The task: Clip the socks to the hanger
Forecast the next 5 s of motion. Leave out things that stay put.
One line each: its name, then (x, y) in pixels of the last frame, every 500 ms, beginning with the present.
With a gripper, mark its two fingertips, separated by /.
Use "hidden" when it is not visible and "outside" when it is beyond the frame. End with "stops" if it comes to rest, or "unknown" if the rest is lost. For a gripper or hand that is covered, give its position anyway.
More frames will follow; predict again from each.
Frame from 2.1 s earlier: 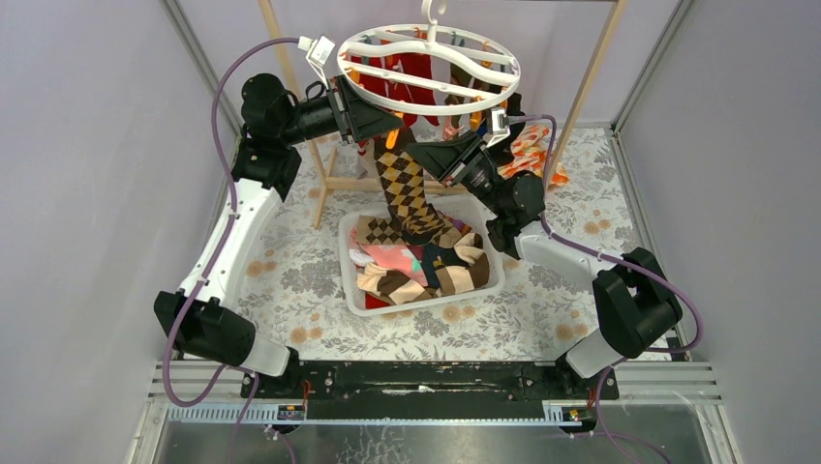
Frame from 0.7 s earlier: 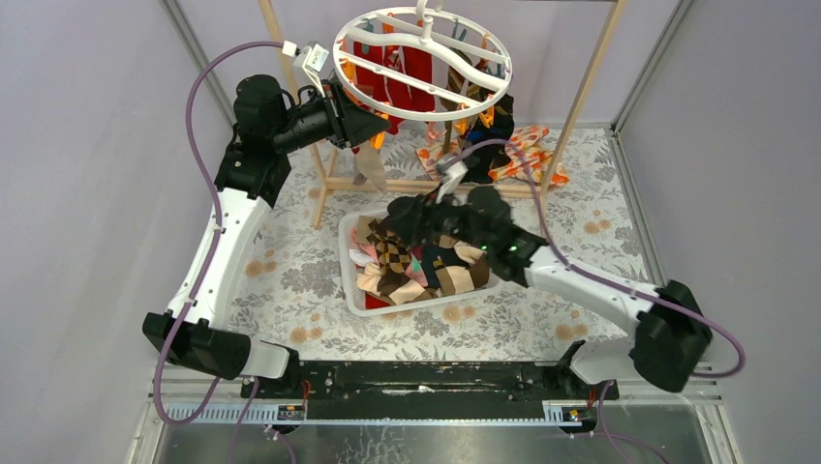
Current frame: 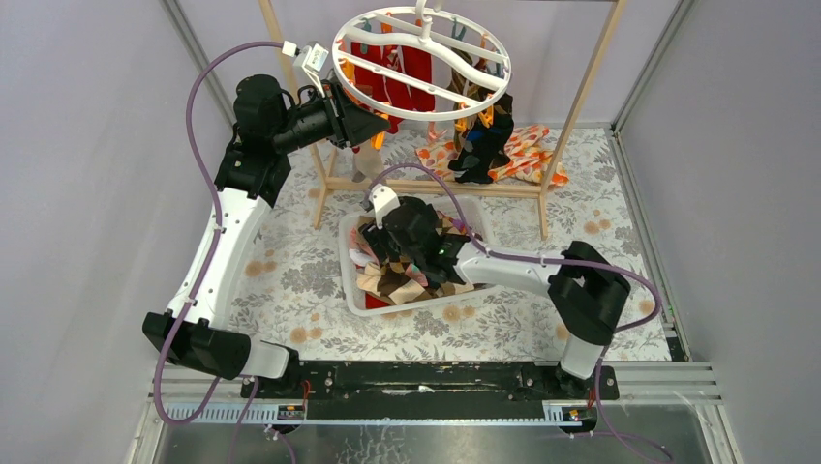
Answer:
brown argyle sock: (391, 250) (391, 250) (391, 247) (399, 237) (409, 225) (411, 208) (405, 197) stops
robot's left gripper: (384, 120)/(389, 121) (384, 120)/(390, 122) (384, 120)/(390, 122) (388, 122)/(393, 123) (396, 122)/(400, 122) (400, 120)/(404, 120) (403, 123)/(406, 122) stops
robot's right gripper: (371, 240)/(392, 223) (377, 229)/(390, 218) (387, 214)/(387, 214) (399, 201)/(399, 201) (403, 185)/(403, 185) (407, 165)/(407, 165) (404, 152)/(404, 152) (401, 147)/(401, 147) (399, 154)/(399, 154) (399, 151)/(399, 151) (402, 145)/(402, 145)

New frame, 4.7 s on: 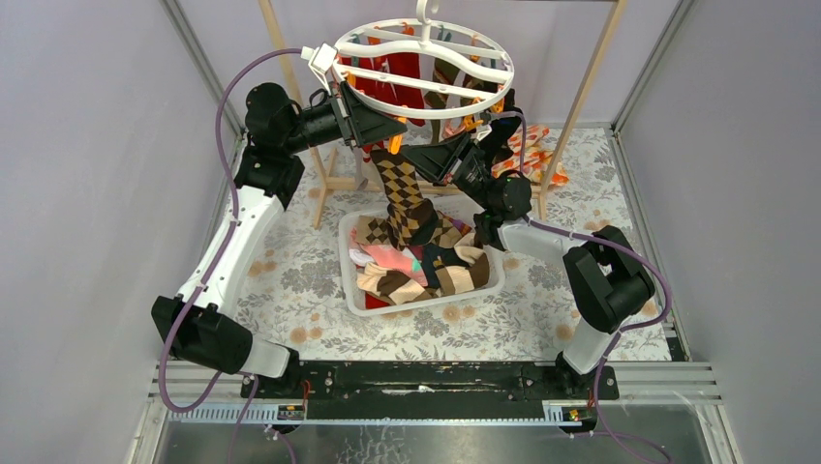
brown argyle sock: (402, 196) (405, 192) (408, 190) (415, 188) (409, 184) (407, 187) (406, 182) (406, 177) (417, 177) (422, 177) (424, 177)
robot's left gripper: (405, 125)/(407, 125) (406, 125)/(408, 125) (406, 125)/(408, 126) (406, 125)/(408, 125) (405, 126)/(409, 127) (402, 130)/(409, 132) (387, 142)/(399, 147) (376, 144)/(390, 148) (370, 140)/(385, 145) (370, 145)/(384, 152) (370, 151)/(382, 160)
robot's right gripper: (400, 148)/(400, 148) (407, 141)/(407, 141) (409, 139)/(409, 139) (410, 136)/(410, 136) (410, 133)/(410, 133) (412, 133)/(407, 133) (414, 142)/(414, 141) (420, 167)/(435, 164) (436, 167)/(457, 161) (454, 127)/(478, 119) (446, 129)/(460, 124)

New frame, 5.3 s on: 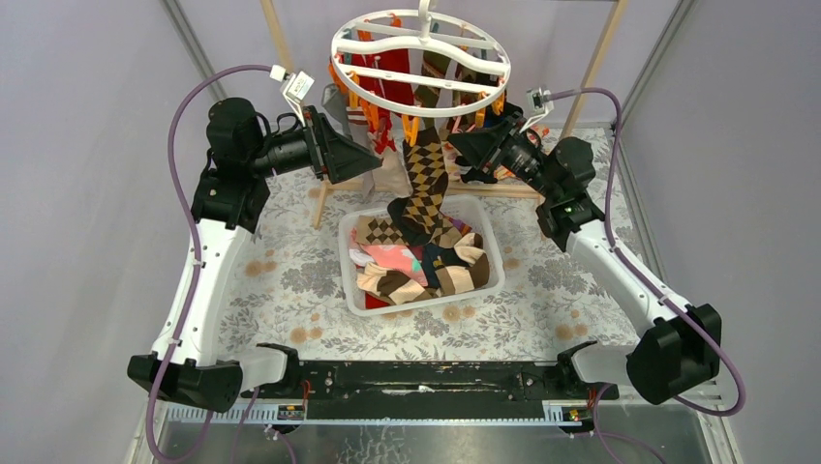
white round clip hanger: (421, 67) (425, 69) (424, 66) (427, 64) (432, 63) stops
brown argyle sock: (426, 177) (427, 177) (389, 173) (386, 170) (390, 168) (394, 167) (393, 167) (390, 166) stops
robot's left gripper: (371, 151)/(382, 160) (372, 149)/(383, 156) (375, 126)/(389, 135) (406, 122)/(420, 129) (412, 120)/(422, 123) (422, 119)/(424, 119) (417, 121)/(418, 121) (415, 118)/(416, 118) (415, 117)/(416, 117) (400, 122)/(413, 116) (404, 117)/(414, 119)
robot's right gripper: (449, 135)/(453, 133) (451, 136)/(454, 135) (418, 135)/(423, 133) (413, 140)/(419, 137) (410, 138)/(416, 135) (398, 160)/(421, 149) (414, 158)/(435, 149) (398, 150)/(420, 140) (406, 136)/(409, 134) stops

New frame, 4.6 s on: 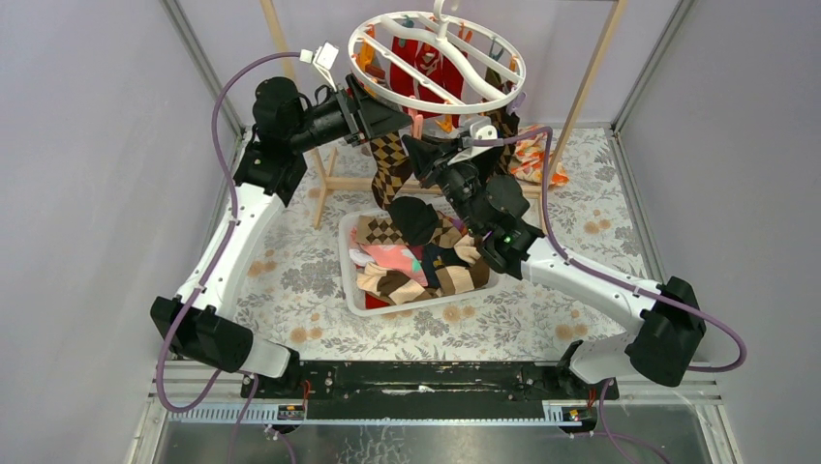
brown and cream striped sock: (463, 268) (463, 268) (463, 268) (463, 268) (463, 268) (463, 268) (461, 266) (449, 258) (437, 250) (418, 239) (401, 241)
dark navy sock: (439, 261) (439, 261) (439, 261) (439, 261) (439, 261) (439, 261) (440, 262) (445, 262) (450, 263) (454, 267) (455, 269)
robot's left gripper: (401, 123)/(413, 118) (404, 116)/(414, 119) (407, 107)/(418, 116) (413, 110)/(418, 112) stops
robot's right gripper: (405, 135)/(410, 133) (400, 135)/(405, 133) (399, 133)/(404, 131) (399, 134)/(404, 132) (408, 154)/(443, 143) (444, 221)/(471, 217) (449, 249)/(472, 245) (462, 248)/(462, 248) (433, 220)/(433, 220) (412, 200)/(412, 199) (408, 226)/(432, 214)

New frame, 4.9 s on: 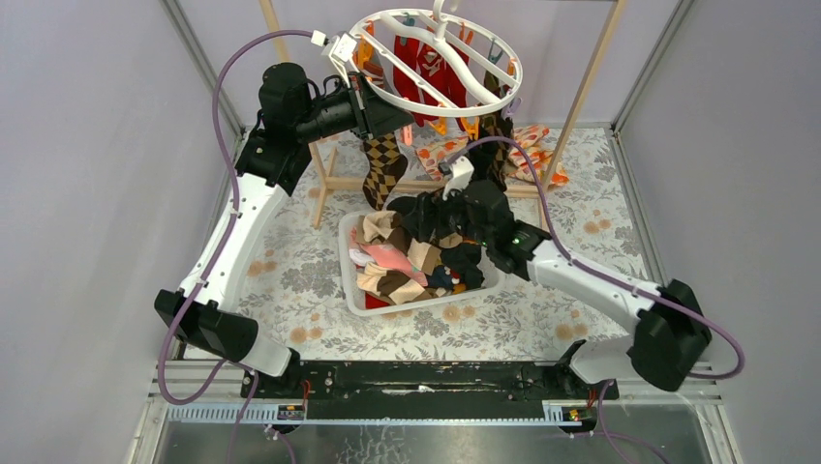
brown and cream striped sock: (402, 241) (399, 242) (396, 241) (401, 236) (433, 230) (437, 247) (441, 263) (437, 265) (433, 268) (426, 267) (425, 267)
robot's right gripper: (402, 221)/(428, 209) (426, 270)/(443, 266) (422, 265)/(430, 264) (428, 242)/(428, 242) (462, 224)/(462, 224) (476, 227)/(476, 227) (407, 248)/(419, 238) (396, 234)/(419, 216) (387, 270)/(400, 248) (381, 272)/(390, 256) (385, 260)/(386, 259)

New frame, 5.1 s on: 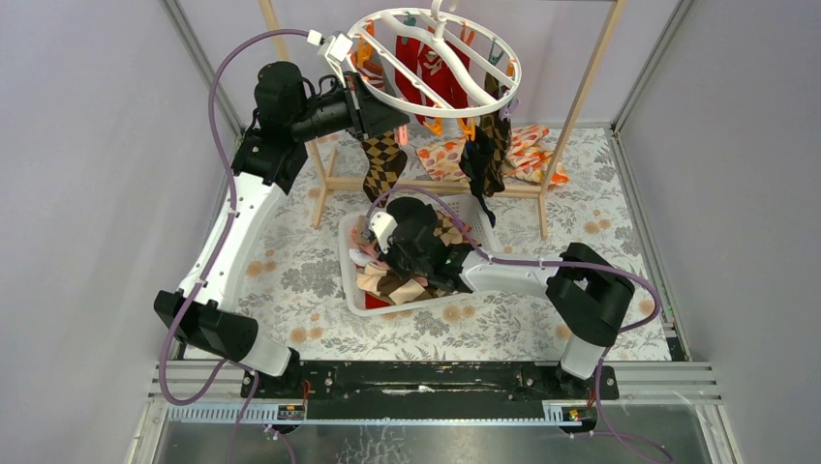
brown and cream striped sock: (425, 267) (432, 258) (435, 241) (420, 216) (429, 210) (417, 209) (414, 207) (405, 206) (409, 204) (414, 209) (409, 215)
robot's left gripper: (405, 115)/(407, 116) (405, 115)/(407, 116) (405, 117)/(407, 117) (405, 120)/(407, 121) (404, 118)/(405, 119) (403, 117)/(405, 118) (401, 118)/(404, 118) (395, 116)/(398, 116) (395, 115)/(398, 116) (410, 120)/(412, 121) (422, 120)/(423, 121)
robot's right gripper: (386, 259)/(386, 258) (393, 236)/(393, 236) (417, 198)/(417, 197) (420, 167)/(420, 167) (417, 159)/(417, 159) (412, 156)/(412, 156) (396, 158)/(396, 158) (404, 157)/(405, 157) (410, 156)/(410, 155) (413, 169)/(413, 169) (416, 171)/(416, 171)

